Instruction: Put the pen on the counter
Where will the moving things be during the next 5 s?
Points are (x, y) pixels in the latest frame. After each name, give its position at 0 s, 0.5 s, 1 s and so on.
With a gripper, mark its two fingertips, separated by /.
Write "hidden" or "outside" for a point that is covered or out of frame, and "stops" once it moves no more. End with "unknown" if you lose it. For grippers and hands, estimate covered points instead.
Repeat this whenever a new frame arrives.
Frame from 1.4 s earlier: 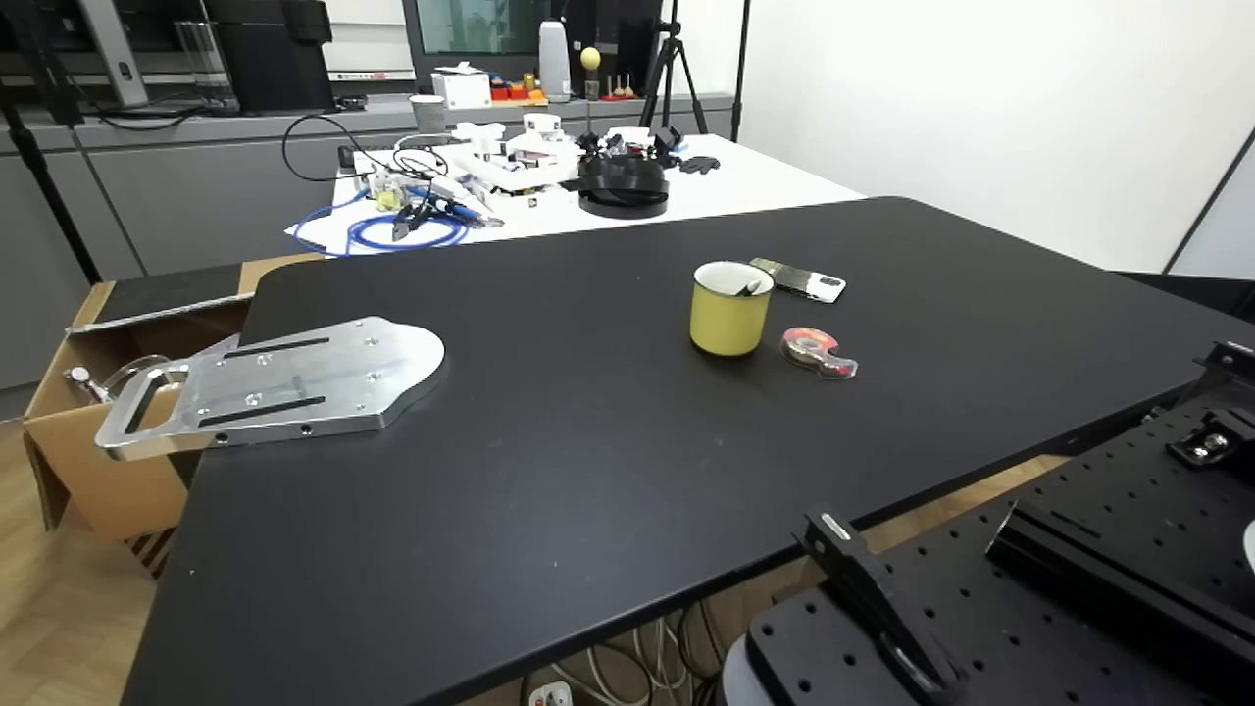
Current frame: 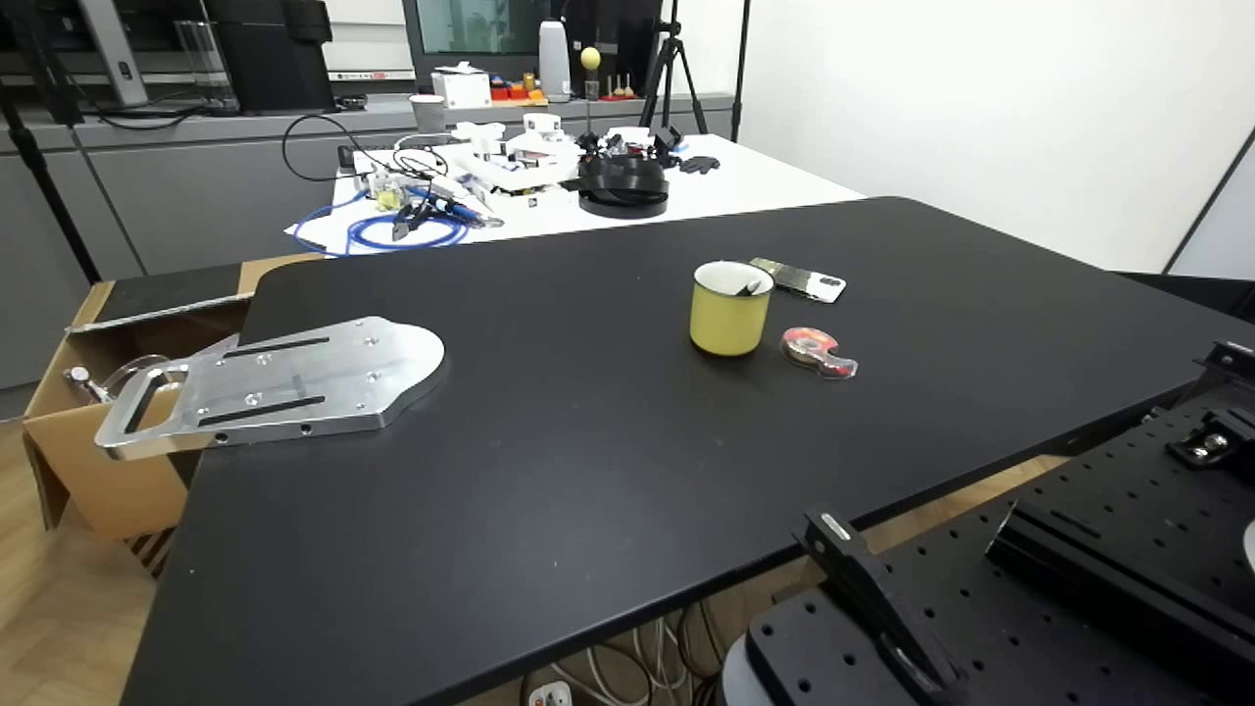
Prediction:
gripper: outside outside outside/(794, 3) (830, 36)/(761, 62) (815, 81)/(747, 106) (799, 108)/(734, 119) (798, 108)/(734, 119) (796, 124)/(733, 136) (792, 184)/(732, 199) (778, 229)/(718, 243) (773, 250)/(712, 264)

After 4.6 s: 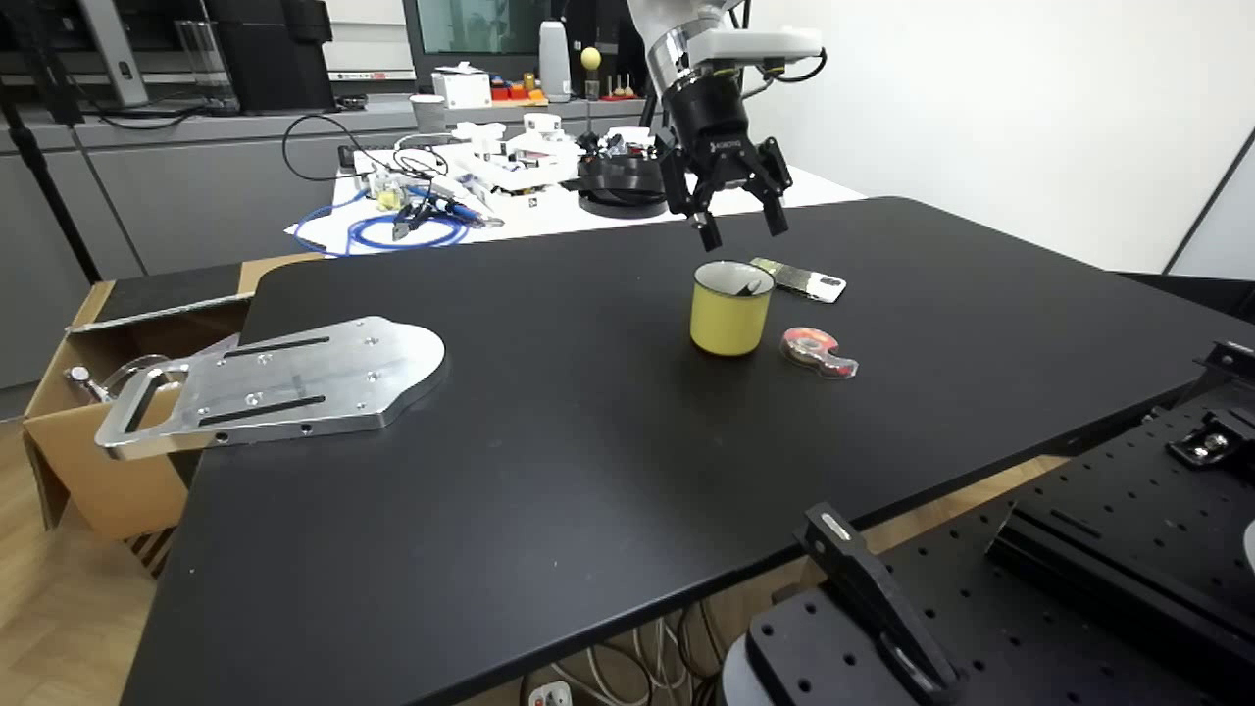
black and white pen: (730, 310) (730, 310) (730, 310) (730, 310) (730, 310) (728, 304) (726, 275) (742, 222) (761, 196) hidden hidden
gripper: (776, 235)/(716, 249) (773, 253)/(712, 266) (779, 266)/(717, 280) (780, 278)/(725, 290) (767, 290)/(743, 295) (760, 291)/(751, 293) (759, 255)/(750, 256) (783, 182)/(775, 181) (789, 181)/(782, 180) (746, 243)/(738, 244) (739, 278)/(731, 279)

